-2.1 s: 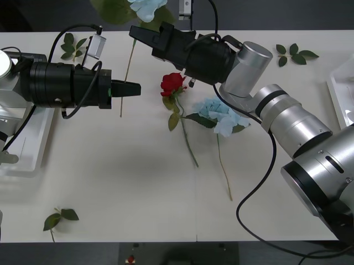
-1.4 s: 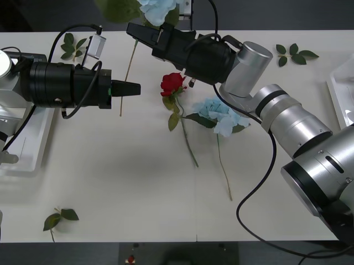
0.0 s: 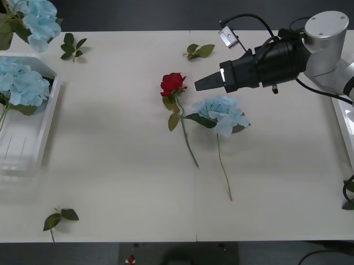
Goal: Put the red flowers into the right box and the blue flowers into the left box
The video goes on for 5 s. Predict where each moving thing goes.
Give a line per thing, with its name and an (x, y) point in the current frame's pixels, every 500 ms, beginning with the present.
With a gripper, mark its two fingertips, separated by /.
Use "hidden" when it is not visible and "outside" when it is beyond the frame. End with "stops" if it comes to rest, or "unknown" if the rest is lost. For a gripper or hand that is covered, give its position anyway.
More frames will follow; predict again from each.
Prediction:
blue hydrangea flower: (219, 130) (219, 130) (219, 130) (219, 130) (219, 130) (219, 130) (219, 130) (216, 130) (209, 127) (210, 126) (212, 125)
robot's left gripper: outside outside outside outside outside (29, 120)/(9, 105) (78, 109)/(56, 95) (117, 101)/(89, 95) (137, 91)/(107, 92) (150, 93)/(122, 93) (163, 102)/(135, 97)
robot's right gripper: (196, 85)/(204, 83) (210, 105)/(227, 104) (222, 131)/(247, 128) (228, 138)/(254, 134) (210, 142)/(236, 135) (204, 143)/(230, 136) (201, 148)/(223, 142) (210, 145)/(216, 143) (214, 140)/(214, 140) (218, 120)/(218, 120) (221, 100)/(222, 100)

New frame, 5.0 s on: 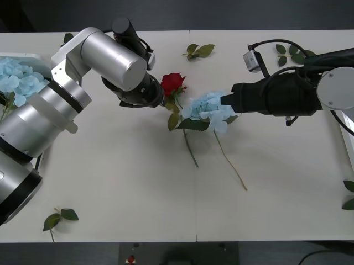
red rose: (177, 110) (177, 110) (177, 110) (177, 110) (176, 110) (171, 106) (162, 97) (149, 85) (132, 70) (133, 58) (150, 47)
robot's left gripper: (163, 102)/(135, 97) (181, 109)/(152, 105) (183, 114)/(156, 110) (189, 122)/(162, 117) (182, 124)/(155, 119) (177, 123)/(159, 120) (166, 118)/(166, 118) (146, 95)/(145, 95) (124, 87)/(123, 87) (128, 75)/(127, 75) (151, 66)/(151, 66)
robot's right gripper: (221, 100)/(222, 100) (217, 109)/(232, 105) (228, 104)/(244, 103) (247, 120)/(258, 112) (256, 139)/(271, 126) (245, 145)/(264, 133) (234, 151)/(257, 139) (219, 149)/(245, 137) (210, 141)/(237, 132) (209, 142)/(236, 134) (212, 134)/(237, 129)

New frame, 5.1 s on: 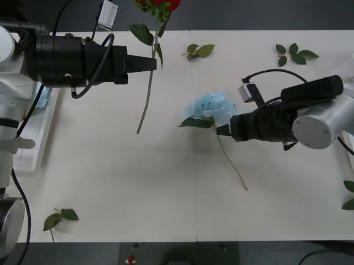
red rose: (153, 44) (165, 36) (172, 38) (172, 38) (172, 38) (172, 38) (172, 38) (172, 37) (173, 36) (171, 35) (204, 45)
robot's left gripper: (155, 63)/(155, 63) (169, 50)/(169, 50) (176, 57)/(176, 57) (176, 57)/(176, 57) (176, 57)/(176, 57) (176, 57)/(176, 57) (176, 57)/(176, 57) (176, 57)/(176, 57) (177, 56)/(175, 57) stops
robot's right gripper: (218, 130)/(242, 125) (232, 109)/(245, 108) (237, 105)/(240, 102) (222, 110)/(219, 102) (191, 107)/(193, 98) (158, 111)/(164, 102) (142, 106)/(149, 101) (145, 102)/(145, 101) (145, 102)/(145, 101) (145, 101)/(146, 101) (187, 107)/(188, 107)

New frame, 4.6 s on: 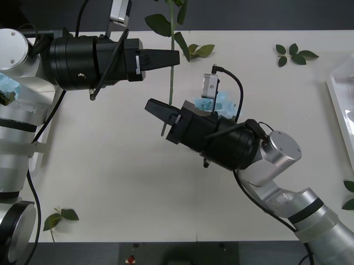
red rose: (171, 35) (212, 47) hidden hidden hidden hidden hidden hidden hidden (351, 102) hidden
robot's left gripper: (178, 56)/(174, 57) (172, 56)/(169, 57) (123, 69)/(122, 60) (90, 93)/(86, 68) (60, 93)/(56, 64) (53, 92)/(48, 63) stops
robot's right gripper: (146, 101)/(147, 101) (205, 105)/(205, 105) (302, 101)/(302, 102) outside outside outside outside outside outside (315, 114)/(341, 114) (290, 113)/(325, 104)

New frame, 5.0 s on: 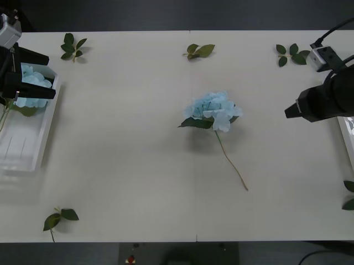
blue hydrangea flower: (214, 125) (214, 125) (214, 125) (214, 125) (214, 125) (214, 125) (212, 125) (209, 125) (210, 102) (192, 64) (169, 40)
robot's right gripper: (290, 113)/(325, 104) (256, 139)/(289, 121) (212, 140)/(243, 126) (201, 143)/(230, 131) (199, 142)/(226, 131) (201, 141)/(223, 133) (209, 139)/(220, 135) (211, 137)/(211, 137) (209, 114)/(209, 114) (195, 86)/(195, 86) (162, 63)/(162, 63)

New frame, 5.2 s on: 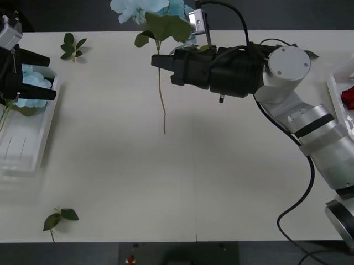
blue hydrangea flower: (158, 34) (152, 23) (151, 24) (151, 24) (150, 25) (151, 24) (134, 23) (90, 22) (46, 21) hidden hidden
robot's left gripper: (54, 93)/(49, 64) (66, 101)/(66, 77) (94, 113)/(95, 96) (123, 111)/(122, 101) (154, 113)/(151, 102) (156, 107)/(156, 107) (156, 106)/(156, 106) (148, 107)/(148, 107) (66, 96)/(66, 95) outside outside
robot's right gripper: (151, 57)/(151, 57) (137, 38)/(137, 38) (135, 40)/(135, 40) (134, 40)/(134, 40) (134, 40)/(134, 40) (134, 39)/(134, 39) (132, 37)/(136, 39) (128, 36)/(141, 39) (143, 45)/(156, 43) (183, 61)/(188, 51) (211, 94)/(212, 77)

